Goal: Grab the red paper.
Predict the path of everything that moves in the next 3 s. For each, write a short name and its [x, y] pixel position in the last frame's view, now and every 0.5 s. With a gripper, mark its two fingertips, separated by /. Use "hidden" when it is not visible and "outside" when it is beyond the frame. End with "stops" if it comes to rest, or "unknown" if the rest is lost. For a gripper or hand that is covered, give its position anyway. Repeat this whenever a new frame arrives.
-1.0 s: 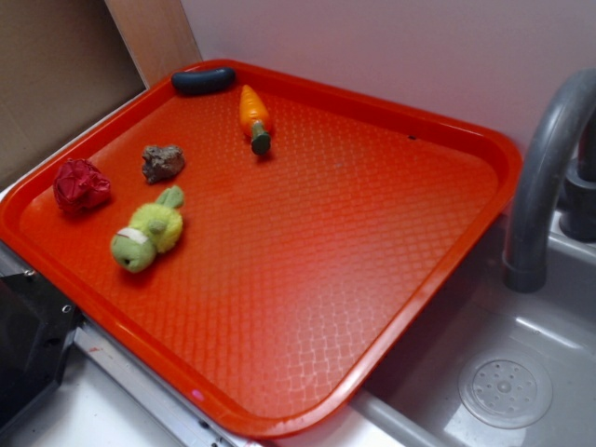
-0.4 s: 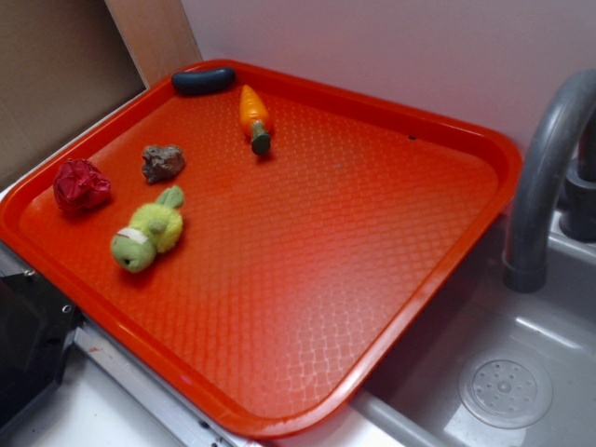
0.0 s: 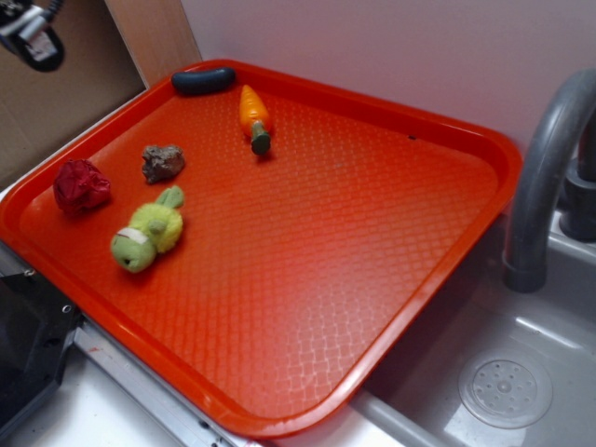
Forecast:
crumpled red paper: [82, 185] [82, 185] [82, 185] [71, 189] [65, 194] [71, 127] [81, 68]
robot's right gripper: [34, 40]/[57, 51] [60, 77]/[85, 93] [69, 127]/[95, 151] [76, 163]/[100, 190] [75, 182]/[94, 207] [92, 114]/[110, 128] [102, 10]/[120, 17]

